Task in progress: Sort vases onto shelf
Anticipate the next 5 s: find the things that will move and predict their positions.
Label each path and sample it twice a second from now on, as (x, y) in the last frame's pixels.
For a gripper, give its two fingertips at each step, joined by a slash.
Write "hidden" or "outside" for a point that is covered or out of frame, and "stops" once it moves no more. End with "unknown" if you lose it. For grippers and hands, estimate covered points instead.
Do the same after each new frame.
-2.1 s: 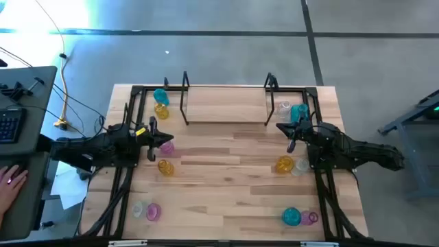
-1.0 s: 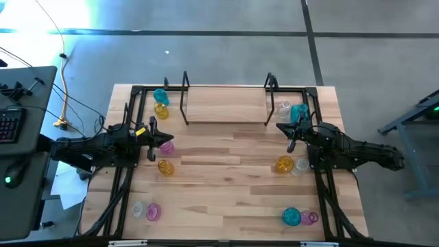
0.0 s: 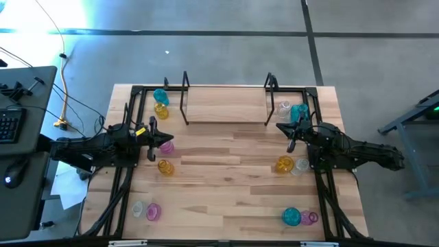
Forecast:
robot's right gripper: (276, 124)/(276, 124) (276, 124)/(276, 124) (276, 123)/(276, 123) (280, 118)/(280, 118) (292, 102)/(293, 102) (295, 103)/(303, 101) (301, 104)/(309, 103) (302, 104)/(309, 103) (303, 108)/(310, 107) (301, 109)/(308, 108) (304, 109)/(304, 109)

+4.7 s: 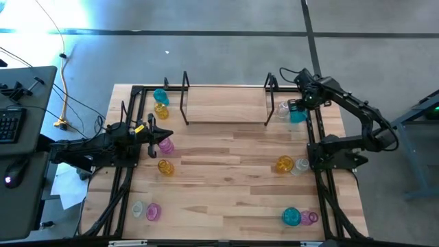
teal glass vase: (299, 113) (300, 113) (301, 114) (300, 118) (286, 121) (260, 117) (242, 110) (241, 105) (250, 107) (254, 109) (254, 109)
robot's right gripper: (301, 109)/(306, 108) (303, 110)/(304, 109) (305, 109)/(306, 109) (301, 115)/(301, 115) (295, 125)/(296, 125) (267, 123)/(268, 123) (246, 103)/(247, 102) (242, 98)/(242, 97) (249, 99)/(249, 98) (254, 103)/(253, 103) (256, 103)/(255, 100)

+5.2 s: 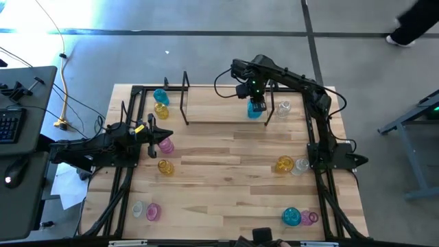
robot's right gripper: (256, 103)/(255, 100) (257, 102)/(256, 98) (257, 101)/(257, 97) (257, 102)/(257, 98) (258, 99)/(258, 95) (259, 98)/(259, 95) (250, 117)/(250, 116) (245, 130)/(245, 130) (244, 126)/(244, 126) (247, 126)/(247, 126) (253, 121)/(253, 121)

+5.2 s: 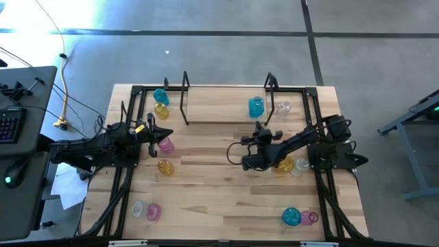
robot's right gripper: (256, 122)/(256, 122) (254, 117)/(254, 117) (256, 113)/(256, 113) (257, 111)/(257, 111) (255, 112)/(255, 112) (240, 120)/(240, 120) (252, 113)/(252, 113) (253, 109)/(253, 109) (254, 104)/(254, 104) (260, 104)/(260, 104) (258, 100)/(258, 100)

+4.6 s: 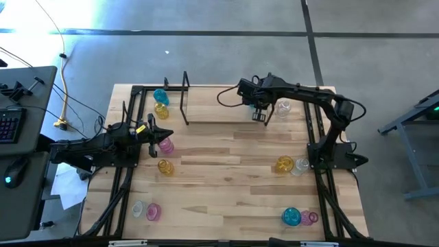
teal glass vase: (256, 102) (256, 99) (255, 96) (255, 96) (254, 95) (254, 94) stops
robot's right gripper: (260, 102)/(260, 102) (259, 99)/(259, 99) (258, 96)/(258, 96) (256, 98)/(256, 98) (254, 96)/(254, 96) (255, 95)/(255, 95) (259, 97)/(259, 97) (263, 96)/(263, 96) (261, 95)/(261, 95) (265, 92)/(265, 92) (265, 87)/(265, 87)

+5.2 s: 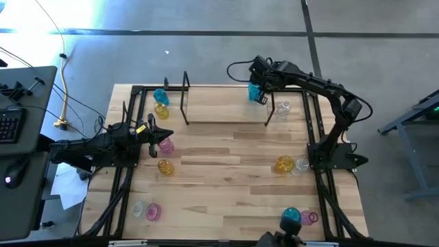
robot's right gripper: (263, 86)/(263, 86) (261, 86)/(261, 86) (255, 98)/(255, 98) (253, 95)/(253, 95) (252, 93)/(252, 93) (245, 114)/(245, 114) (228, 153)/(228, 153) (250, 181)/(250, 181) (285, 206)/(287, 202) (292, 221)/(298, 211) (290, 221)/(297, 211)

